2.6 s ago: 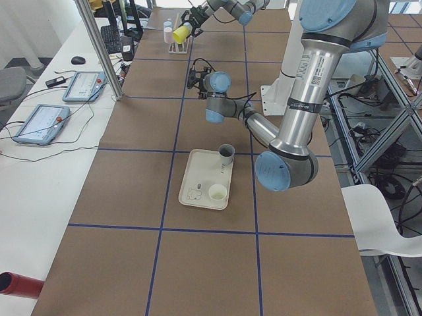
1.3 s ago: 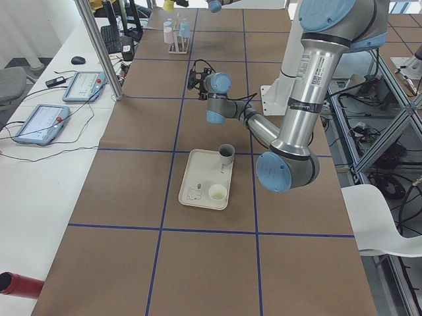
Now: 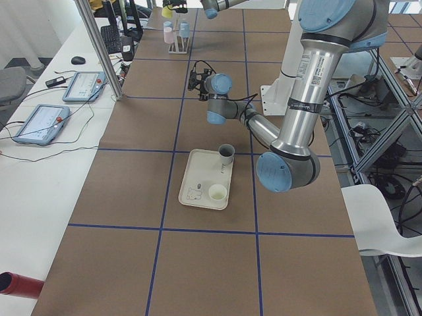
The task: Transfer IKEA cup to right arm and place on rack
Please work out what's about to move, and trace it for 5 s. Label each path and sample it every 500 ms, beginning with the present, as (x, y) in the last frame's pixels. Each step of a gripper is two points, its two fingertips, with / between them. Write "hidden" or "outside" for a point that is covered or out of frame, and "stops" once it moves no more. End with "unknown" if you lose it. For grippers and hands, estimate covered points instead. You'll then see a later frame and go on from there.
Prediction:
yellow cup: (167, 11) (167, 13) (167, 15) (167, 16) (168, 17) (168, 20) (169, 23) stops
robot's left gripper: (200, 94)/(203, 77) (200, 94)/(203, 77) (200, 94)/(203, 77) (200, 94)/(203, 77) (199, 94)/(202, 76) (199, 94)/(202, 77) (199, 94)/(202, 77) (199, 98)/(203, 80) (193, 116)/(200, 100) (192, 154)/(203, 140) (206, 195)/(217, 180)
robot's right gripper: (172, 8)/(165, 7) (173, 9)/(165, 9) (173, 11)/(166, 11) (173, 12)/(166, 12) (173, 11)/(165, 10) (174, 11)/(165, 10) (173, 11)/(164, 9) (181, 17)/(171, 8) (189, 23)/(181, 13) (196, 35)/(188, 28) (197, 36)/(189, 29)

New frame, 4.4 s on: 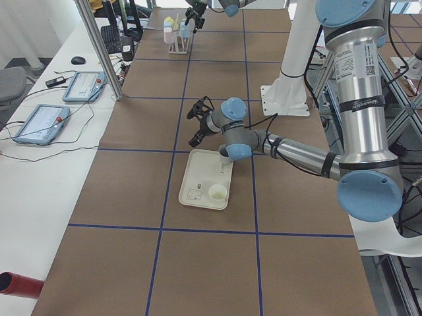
pale cream cup: (218, 194) (218, 194) (218, 194) (218, 194) (218, 194) hidden hidden hidden (198, 95) (202, 74) (206, 50)
robot's left gripper: (191, 144)/(201, 130) (202, 188)/(214, 173) (212, 208)/(222, 190) (205, 209)/(213, 192) (204, 205)/(211, 193) (210, 197)/(211, 195) (212, 187)/(212, 186) (201, 165)/(201, 164) (196, 115)/(197, 114) (203, 72)/(203, 72) (205, 57)/(205, 57)
robot's right gripper: (195, 33)/(187, 26) (197, 36)/(189, 29) (197, 36)/(189, 30) (198, 37)/(190, 30) (198, 37)/(190, 30) (198, 37)/(190, 30) (198, 37)/(190, 31) (198, 43)/(189, 36) (201, 50)/(191, 45) (206, 57)/(194, 51) (213, 56)/(200, 51)

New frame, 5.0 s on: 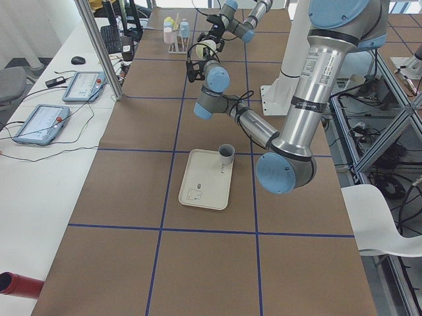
robot's left gripper: (205, 58)/(205, 57) (206, 56)/(206, 55) (209, 57)/(209, 56) (212, 57)/(212, 57) (213, 58)/(213, 58) (214, 60)/(214, 59) (214, 60)/(214, 60) (213, 61)/(213, 60) (213, 60)/(213, 60) (212, 64)/(211, 58) (209, 77)/(209, 59)
robot's right gripper: (213, 56)/(200, 51) (218, 56)/(204, 51) (220, 54)/(205, 50) (221, 54)/(206, 49) (222, 54)/(207, 50) (222, 54)/(207, 49) (221, 55)/(208, 51) (221, 55)/(209, 51) (220, 55)/(209, 51) (219, 55)/(208, 51) (216, 55)/(206, 51)

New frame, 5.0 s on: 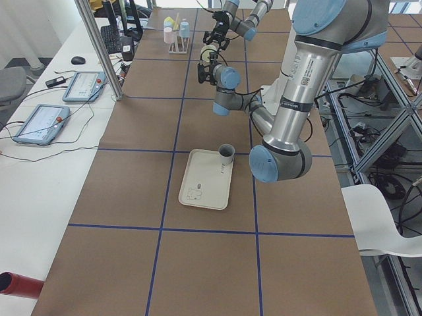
pale cream cup: (210, 53) (196, 48) (183, 38) (177, 27) (178, 21) (180, 15) (181, 19) (183, 22) (184, 25) (184, 29) (184, 32)
robot's left gripper: (210, 75)/(209, 58) (205, 86)/(206, 68) stops
robot's right gripper: (217, 55)/(206, 51) (205, 52)/(196, 48) (188, 39)/(179, 34) (183, 25)/(174, 19) (183, 13)/(175, 8) (186, 13)/(178, 10) (188, 18)/(180, 15) (188, 20)/(181, 17) (189, 22)/(181, 21) stops

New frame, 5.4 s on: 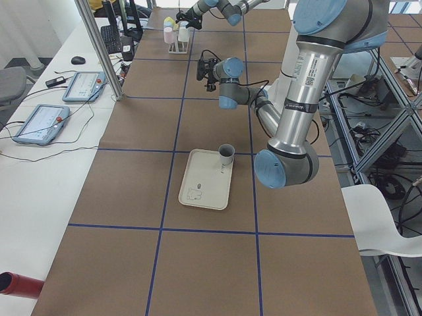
grey cup: (226, 154) (226, 154) (226, 154) (226, 154) (226, 154) (226, 154) (227, 152) (227, 150) (217, 139) (214, 104) (211, 70)
robot's left gripper: (206, 86)/(207, 68) (205, 104)/(210, 88) (206, 135)/(212, 120) (206, 151)/(211, 136) (215, 159)/(220, 144) (221, 164)/(226, 149) (223, 160)/(225, 154) (224, 154)/(225, 154) (213, 144)/(213, 143) (210, 108)/(210, 107) (212, 75)/(212, 75)
robot's right gripper: (187, 27)/(178, 23) (194, 40)/(184, 30) (200, 51)/(192, 41) (205, 57)/(197, 48) (205, 57)/(197, 49) (205, 58)/(197, 49) (205, 58)/(197, 50) (205, 58)/(197, 50) (205, 60)/(197, 52) (210, 64)/(200, 56) (220, 69)/(207, 63)

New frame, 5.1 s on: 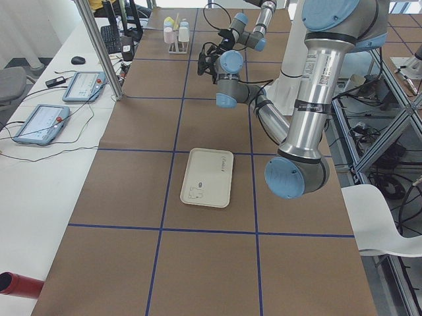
grey cup: (210, 62) (214, 60) (217, 58) (217, 58) (216, 58) (215, 58) (211, 58) (207, 57) (202, 51) (197, 34) (191, 17)
robot's left gripper: (213, 72)/(213, 71) (218, 67)/(219, 66) (218, 66)/(218, 66) (217, 67)/(217, 67) (216, 68)/(216, 68) (216, 68)/(216, 68) (215, 71)/(215, 63) (212, 83)/(214, 66) (210, 90)/(213, 73) (207, 98)/(211, 81) (207, 98)/(211, 81)
robot's right gripper: (222, 69)/(209, 63) (225, 69)/(211, 63) (226, 69)/(212, 62) (227, 69)/(213, 62) (227, 69)/(213, 62) (224, 69)/(214, 64) (224, 69)/(214, 64) (218, 67)/(209, 62) (202, 63)/(194, 56) (190, 43)/(183, 35) (191, 16)/(185, 10)

